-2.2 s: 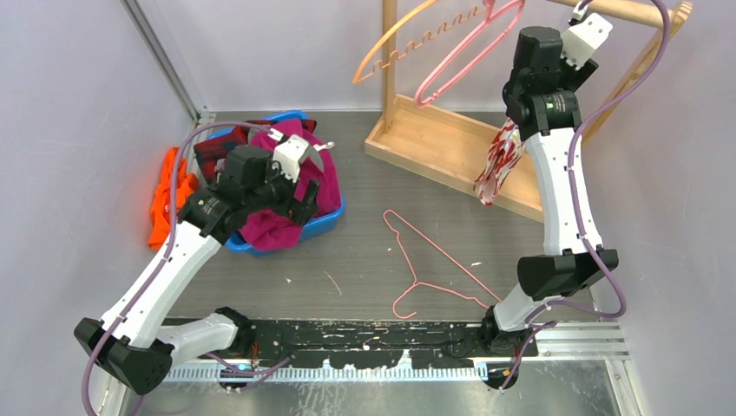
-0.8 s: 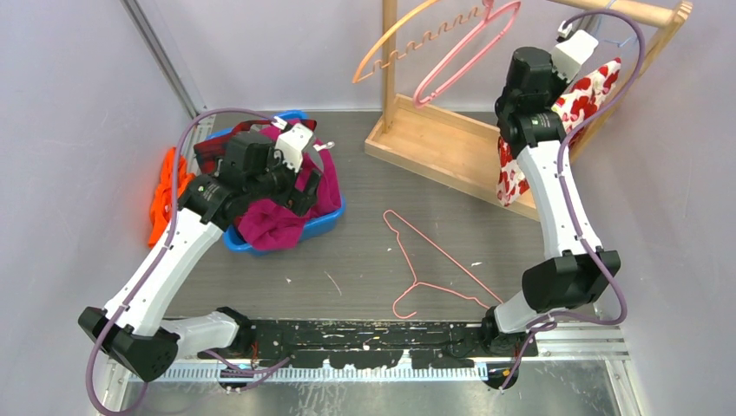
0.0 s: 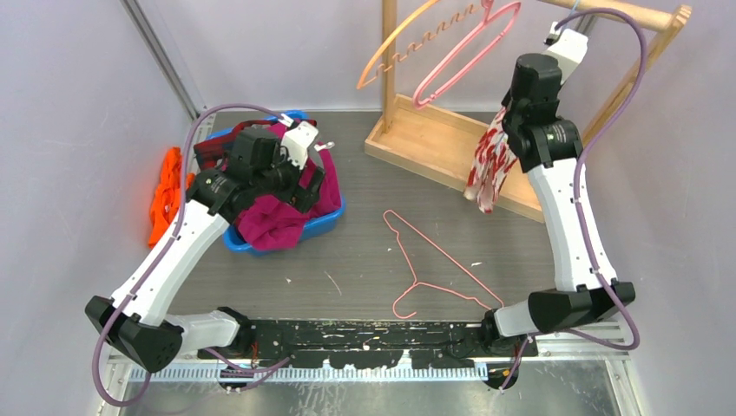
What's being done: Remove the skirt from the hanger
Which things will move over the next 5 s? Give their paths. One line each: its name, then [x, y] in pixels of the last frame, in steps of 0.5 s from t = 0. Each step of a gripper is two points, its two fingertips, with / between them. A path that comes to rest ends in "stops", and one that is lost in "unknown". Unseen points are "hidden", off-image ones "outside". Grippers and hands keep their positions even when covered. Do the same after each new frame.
white skirt with red flowers: [499, 152] [488, 165] [502, 167] [501, 132] [503, 127] [504, 181] [458, 217] [430, 223] [431, 222] [429, 221] [410, 203]
light blue wire hanger: hidden [523, 109] [532, 100] hidden [541, 92] [527, 124] [474, 154] [443, 152] [438, 154] [437, 153] [429, 141]
thick pink plastic hanger: [469, 49] [454, 73] [467, 61] [469, 58] [477, 61] [478, 61] [472, 60] [478, 60] [480, 58] [480, 63] [474, 62]
curved orange hanger with hooks: [415, 34] [407, 57] [419, 46] [419, 38] [423, 39] [422, 39] [423, 41] [430, 44] [427, 43] stops
robot's left gripper: [290, 175]/[319, 196] [316, 174]/[341, 196] [318, 172]/[343, 193] [313, 171]/[339, 194] [312, 171]/[338, 193] [315, 172]/[341, 194] [332, 171]/[355, 191] [356, 168]/[374, 185] [358, 165]/[376, 183] [358, 159]/[378, 176] [376, 173]/[377, 173]
robot's right gripper: [527, 89]/[528, 89] [510, 121]/[511, 121] [524, 112]/[525, 112] [529, 84]/[531, 84] [538, 70]/[539, 71] [520, 135]/[521, 135] [473, 170]/[474, 170] [437, 170]/[437, 170] [436, 174]/[437, 174] stops

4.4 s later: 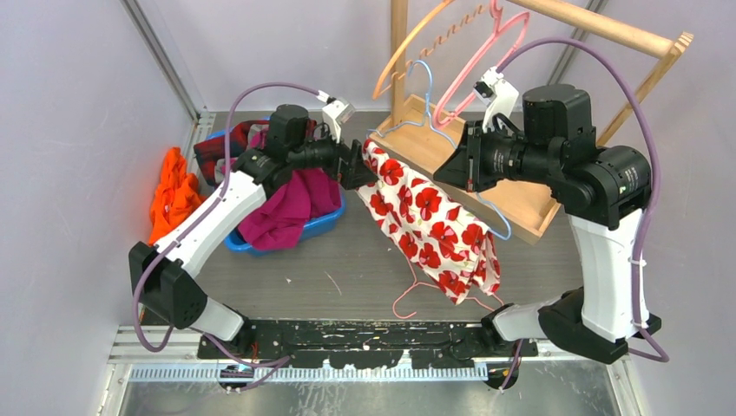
white skirt with red flowers: [431, 223] [412, 205] [393, 188] [358, 164] [317, 166] [276, 167] [263, 173] stops
light blue wire hanger: [438, 155] [430, 142] [422, 129] [426, 115] [432, 120] [437, 125] [442, 137] [457, 164] [503, 190] [567, 163] [548, 87]
curved orange hanger with hooks: [424, 41] [424, 41] [423, 41] [425, 43] [428, 46] [431, 49] [434, 50] [440, 52] [440, 53] [439, 51] [433, 50]
robot's left gripper: [358, 159]/[377, 177] [376, 172]/[377, 173] [344, 154]/[345, 154] [261, 79]/[262, 80] [209, 36]/[210, 36] [178, 48]/[179, 48] [257, 138]/[258, 138] [268, 151]/[301, 157] [261, 122]/[298, 129] [265, 126]/[301, 134] [258, 141]/[296, 150]
robot's right gripper: [436, 175]/[436, 175] [431, 174]/[432, 174] [439, 155]/[440, 155] [462, 128]/[463, 128] [464, 132]/[465, 132] [466, 137]/[467, 136] [466, 144]/[467, 144] [483, 175]/[484, 175] [527, 206]/[528, 206] [585, 184]/[586, 184] [550, 107]/[551, 107]

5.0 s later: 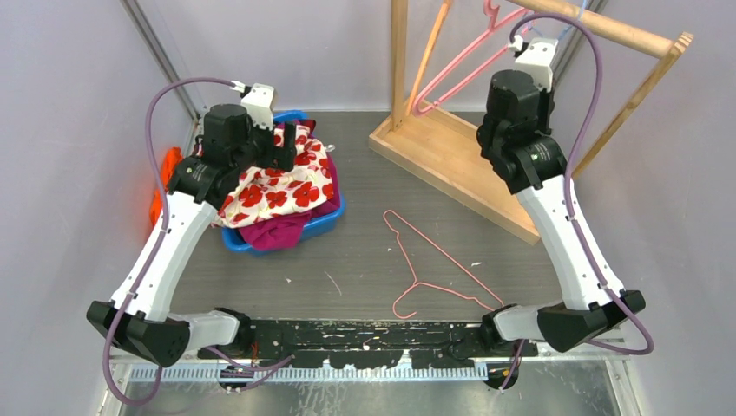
light blue wire hanger: [546, 80] [562, 73] [562, 78] [561, 85] [559, 84] [557, 86] stops
curved orange hanger with hooks: [432, 49] [428, 44] [422, 38] [420, 34] [420, 32] [420, 33] [420, 35] stops
robot's left gripper: [258, 141]/[296, 150] [259, 143]/[296, 153] [260, 146]/[297, 156] [266, 152]/[302, 163] [269, 160]/[304, 170] [265, 157]/[302, 165] [269, 157]/[305, 166] [271, 158]/[307, 167] [272, 159]/[308, 167] [273, 160]/[308, 168] [275, 166]/[310, 173]
robot's right gripper: [553, 104]/[554, 104] [578, 95]/[579, 95] [555, 110]/[556, 111] [544, 115]/[572, 128] [547, 106]/[584, 124] [495, 102]/[536, 110] [449, 157]/[484, 155] [423, 220]/[449, 212] [407, 266]/[426, 258] [405, 286]/[419, 281] [407, 277]/[420, 273]

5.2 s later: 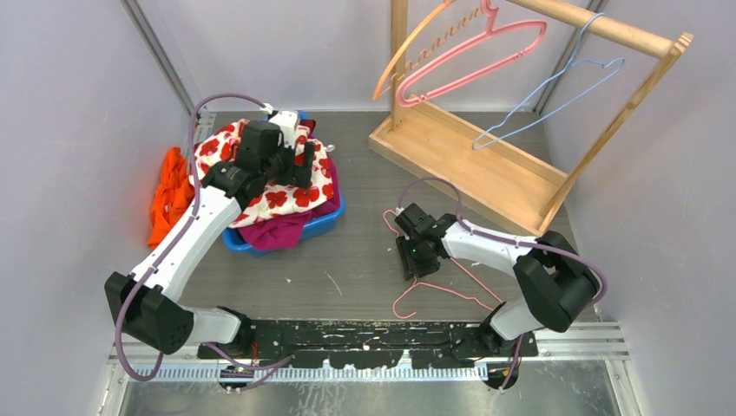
thin pink wire hanger: [432, 271] [431, 271] [428, 256] [406, 211] [387, 199] [376, 197] [374, 197] [375, 200] [370, 201] [365, 200] [371, 194]
curved orange hanger with hooks: [423, 40] [425, 42] [426, 43] [428, 44] [430, 47] [432, 48] [433, 49] stops
robot's left gripper: [275, 166]/[310, 173] [274, 167]/[309, 174] [270, 167]/[306, 175] [290, 171]/[322, 182] [312, 166]/[339, 173] [324, 165]/[347, 165] [306, 158]/[334, 175] [317, 160]/[328, 199] [347, 160]/[350, 201] [334, 154]/[340, 196] [350, 166]/[350, 206]
robot's right gripper: [408, 278]/[420, 276] [414, 276]/[415, 276] [407, 251]/[407, 251] [391, 219]/[392, 219] [369, 206]/[369, 206] [364, 205]/[364, 205] [362, 209]/[363, 209] stops

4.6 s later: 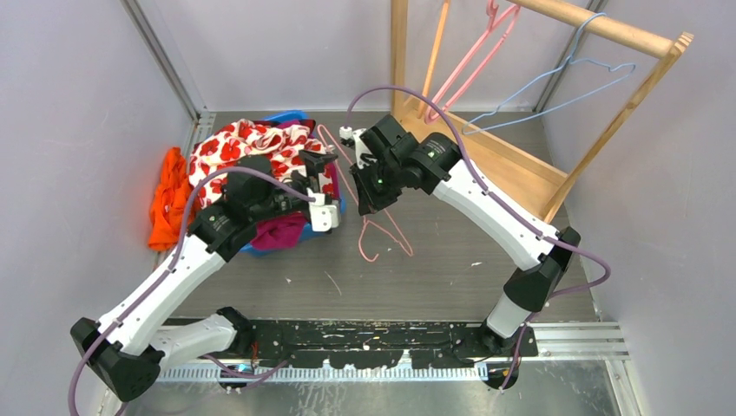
thin pink wire hanger: [365, 200] [374, 191] [383, 183] [390, 174] [381, 165] [374, 161] [377, 139] [380, 117] [386, 95] [409, 77] [429, 61]
curved orange hanger with hooks: [437, 52] [437, 52] [438, 52] [438, 52] [436, 51] [433, 49] [430, 46] stops
robot's left gripper: [338, 158]/[342, 199] [356, 167]/[354, 207] [358, 188]/[358, 192] [361, 171]/[361, 172] [348, 184]/[348, 185] [335, 202]/[335, 203] [336, 187]/[336, 188] [349, 171]/[349, 172] [366, 135]/[366, 136] [402, 124]/[403, 125] [428, 88]/[429, 89]
robot's right gripper: [362, 212]/[363, 212] [363, 217]/[363, 217] [373, 212]/[373, 212] [383, 194]/[384, 194] [389, 177]/[423, 162] [396, 152]/[434, 139] [424, 112]/[468, 103] [465, 96]/[513, 94] [495, 86]/[548, 87] [467, 90]/[517, 88] [472, 97]/[520, 96]

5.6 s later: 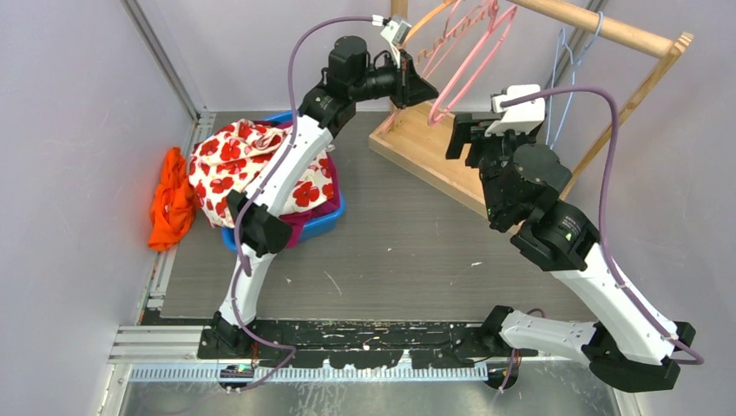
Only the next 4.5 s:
thin pink wire hanger: [435, 55] [401, 67] [388, 89] [385, 94] [385, 90] [386, 90] [386, 91] [383, 89] [389, 85] [407, 82]
robot's left gripper: [436, 91]/[436, 91] [405, 98]/[405, 98] [378, 128]/[379, 129] [373, 134]/[374, 135] [372, 132]/[372, 132] [379, 128]/[380, 129] [376, 131]/[377, 131] [372, 133]/[372, 134] [376, 140]/[378, 144] [338, 142]/[344, 185]
robot's right gripper: [457, 118]/[501, 115] [398, 144]/[434, 136] [391, 123]/[425, 117] [373, 97]/[410, 91] [369, 93]/[405, 87] [382, 105]/[418, 100] [358, 98]/[393, 94] [358, 81]/[383, 80] [361, 79]/[363, 79] [381, 90]/[382, 90]

